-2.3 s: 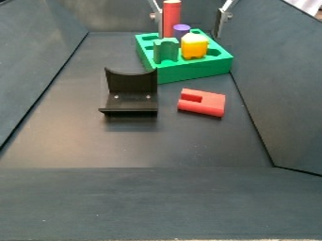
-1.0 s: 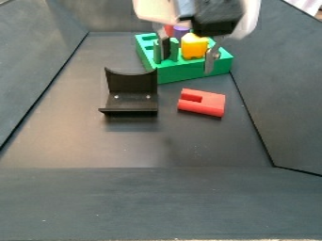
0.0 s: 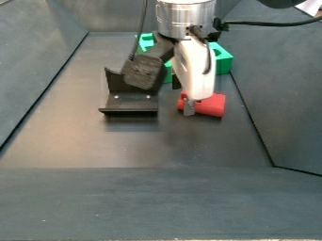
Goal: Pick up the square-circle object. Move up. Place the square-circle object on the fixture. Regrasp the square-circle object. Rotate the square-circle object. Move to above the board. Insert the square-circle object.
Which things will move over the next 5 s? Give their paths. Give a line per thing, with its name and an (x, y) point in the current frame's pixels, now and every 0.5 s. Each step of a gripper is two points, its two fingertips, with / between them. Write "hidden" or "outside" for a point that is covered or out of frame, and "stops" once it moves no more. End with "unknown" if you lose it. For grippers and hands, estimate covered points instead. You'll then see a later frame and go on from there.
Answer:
red two-pronged square-circle block: (202, 102) (202, 102) (202, 102) (203, 101) (203, 102) (202, 103) (204, 94) (206, 78) (210, 56) (217, 26) (195, 19)
gripper: (176, 90)/(187, 112) (180, 89)/(182, 112) (191, 85)/(185, 106) (195, 93)/(188, 113) (194, 98)/(191, 107) (192, 99)/(189, 108) (192, 92)/(189, 101) (194, 77)/(191, 86) (197, 53)/(194, 62) (201, 27)/(199, 34) (177, 19)/(180, 26)

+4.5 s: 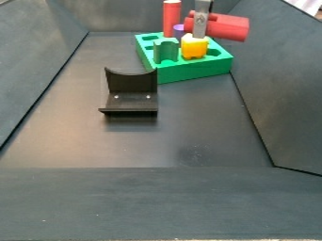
red two-pronged square-circle block: (217, 26) (195, 19) (179, 15) (168, 16) (151, 19) (133, 19) (128, 25) (130, 40) (131, 67) (131, 85) (131, 86)
gripper: (201, 27)/(199, 34) (177, 19)/(180, 26) (157, 19)/(165, 26) (154, 19)/(167, 25) (134, 29)/(152, 37) (116, 30)/(137, 34) (117, 31)/(138, 31) (121, 51)/(140, 50) (123, 80)/(140, 80) (122, 98)/(138, 98) (111, 94)/(147, 94)

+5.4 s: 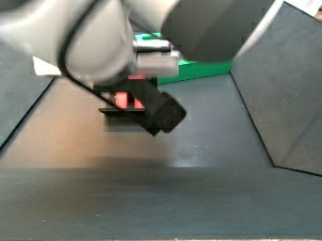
gripper: (107, 76)/(145, 76) (103, 51)/(144, 51) (105, 11)/(147, 8) (106, 10)/(147, 5) (106, 12)/(148, 6) (106, 11)/(149, 6) (106, 8)/(151, 5) (106, 13)/(151, 9) (111, 47)/(152, 44) (114, 72)/(152, 70) (126, 83)/(142, 82)

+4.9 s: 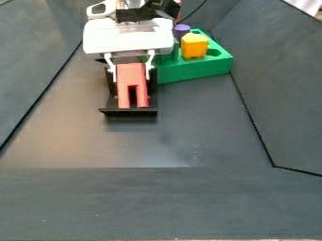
red two-pronged square-circle block: (132, 85) (143, 74) (164, 50) (193, 18) (215, 2) (206, 6) (204, 8) (208, 9) stops
gripper: (122, 83)/(144, 81) (134, 74)/(151, 72) (154, 49)/(173, 48) (181, 14)/(202, 13) outside outside outside outside outside outside outside

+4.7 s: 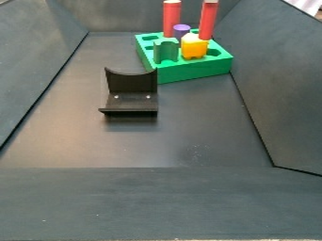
red two-pronged square-circle block: (209, 10) (209, 9) (210, 9) (210, 9) (209, 20) (207, 34) (203, 54) (199, 79) stops
gripper: outside outside outside outside outside (216, 23)/(197, 23) (210, 54)/(193, 54) (206, 76)/(190, 76) (216, 68)/(180, 67) (222, 47)/(183, 48) (219, 47)/(185, 53)

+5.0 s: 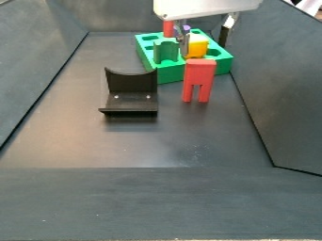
red two-pronged square-circle block: (199, 80) (199, 80) (199, 80) (199, 80) (199, 80) (199, 80) (199, 80) (199, 80) (199, 80) (199, 80) (204, 70)
gripper: (219, 47)/(185, 53) (214, 45)/(190, 56) (208, 43)/(197, 59) (201, 42)/(204, 60) (195, 42)/(212, 60) (189, 43)/(218, 58) (185, 45)/(221, 56) (183, 48)/(223, 53) (183, 50)/(223, 51) (182, 71)/(219, 71) (191, 79)/(207, 80)

